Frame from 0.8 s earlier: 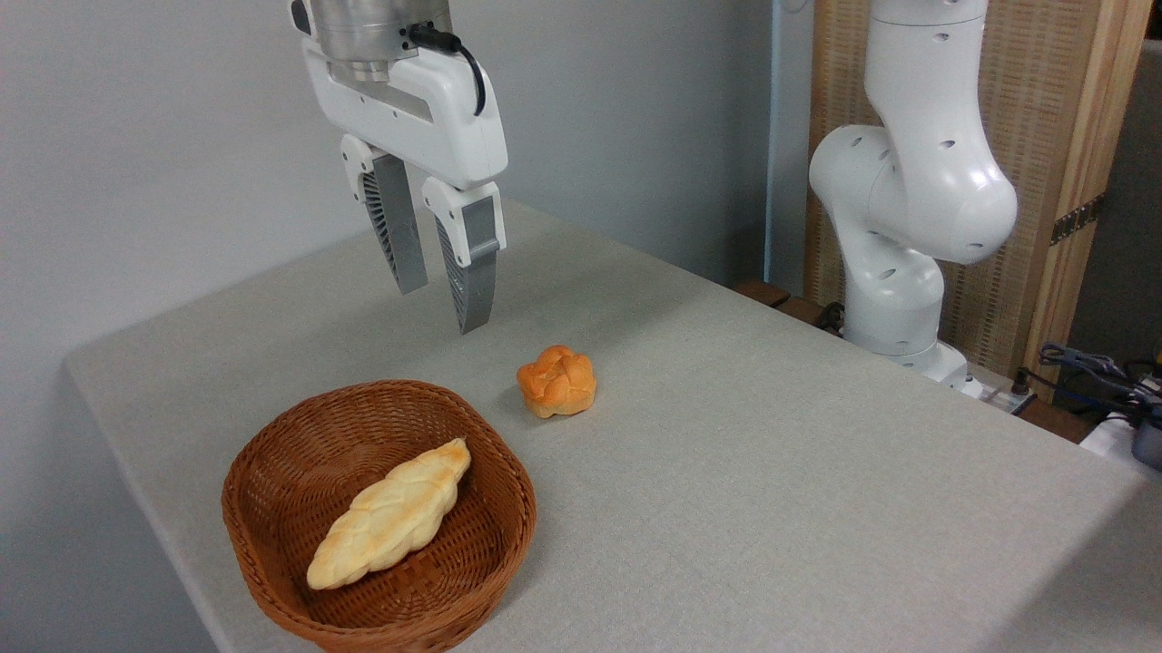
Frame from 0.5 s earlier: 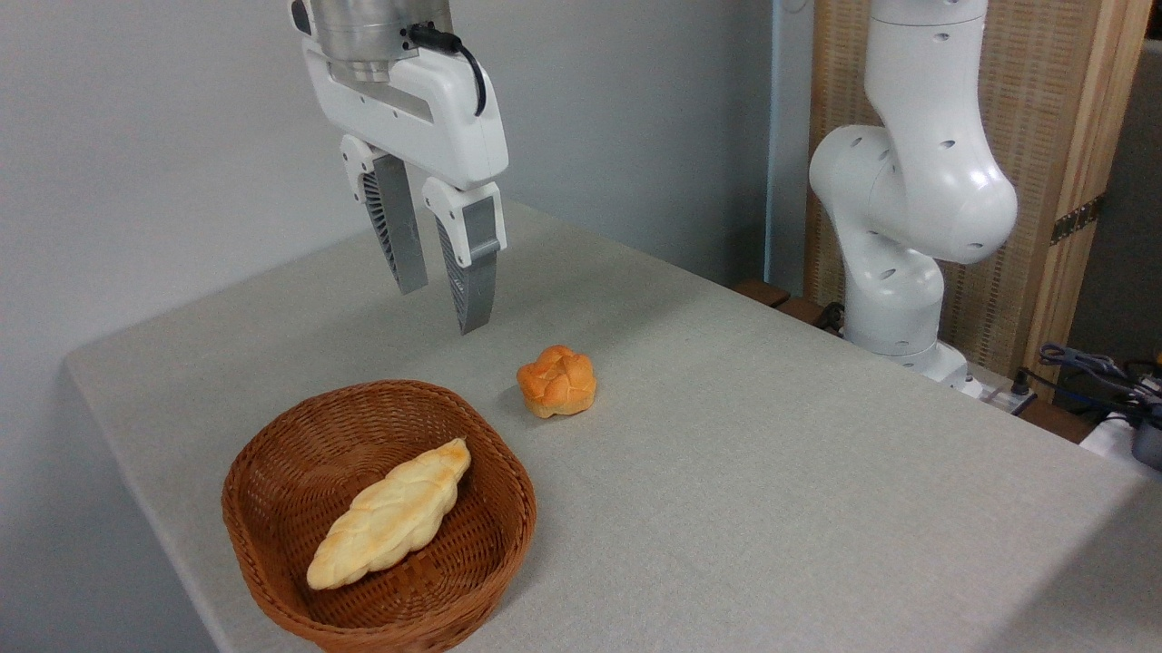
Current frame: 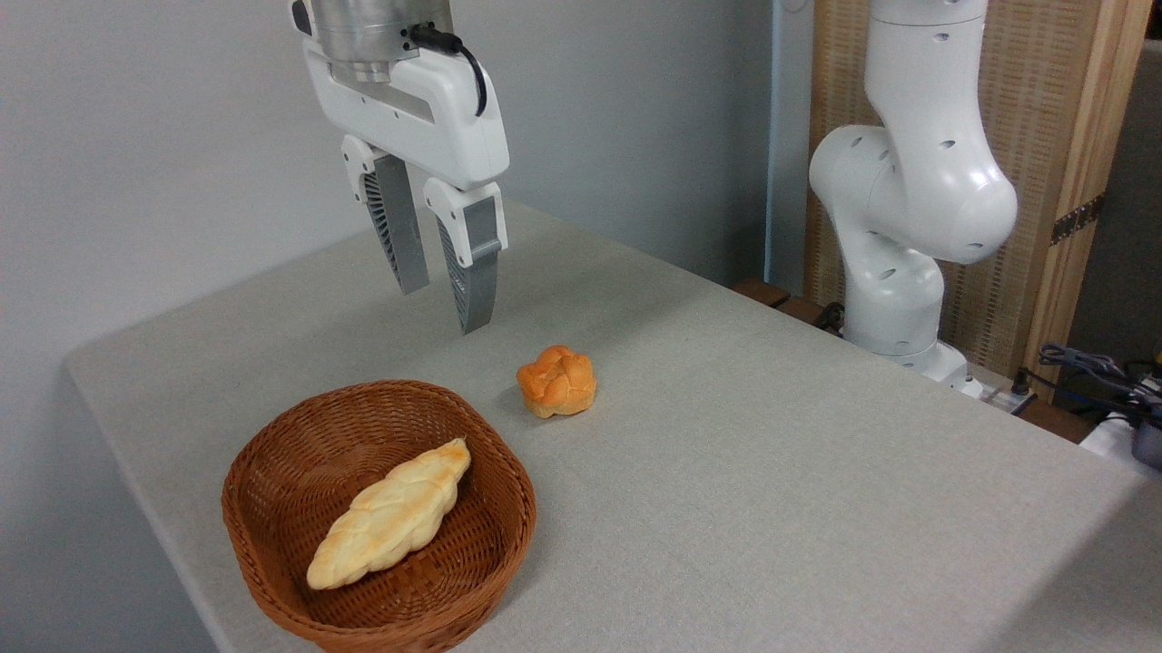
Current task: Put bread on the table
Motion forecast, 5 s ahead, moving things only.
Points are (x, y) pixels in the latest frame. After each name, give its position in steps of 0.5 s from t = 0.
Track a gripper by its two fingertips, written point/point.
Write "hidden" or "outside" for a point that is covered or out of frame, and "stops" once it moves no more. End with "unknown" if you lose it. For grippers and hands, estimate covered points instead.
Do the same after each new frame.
robot gripper: (414, 288)/(474, 328) (426, 302)/(491, 342) (427, 327)/(496, 369) (410, 371)/(484, 417) (381, 424)/(452, 473) (350, 461)/(414, 510) (370, 475)/(427, 526) (379, 483)/(435, 529) (386, 488)/(436, 528) (389, 488)/(428, 521) (391, 488)/(419, 513)

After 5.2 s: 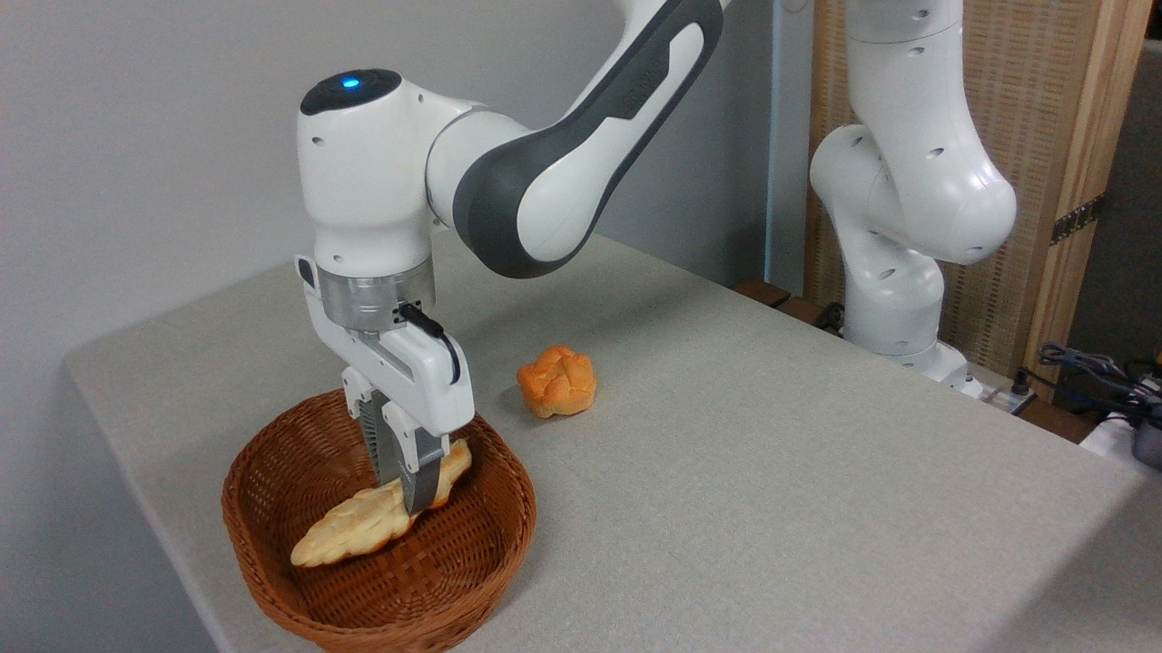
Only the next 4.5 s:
long braided bread: (381, 508) (352, 463) (496, 363) (619, 372) (635, 415) (654, 412) stops
robot gripper: (392, 488)/(416, 510) (363, 439)/(390, 459) (505, 341)/(530, 361) (625, 352)/(646, 372) (616, 341)/(657, 385) (599, 326)/(650, 379) (511, 321)/(576, 370) (434, 328)/(504, 370) (438, 317)/(508, 355) (441, 310)/(510, 346)

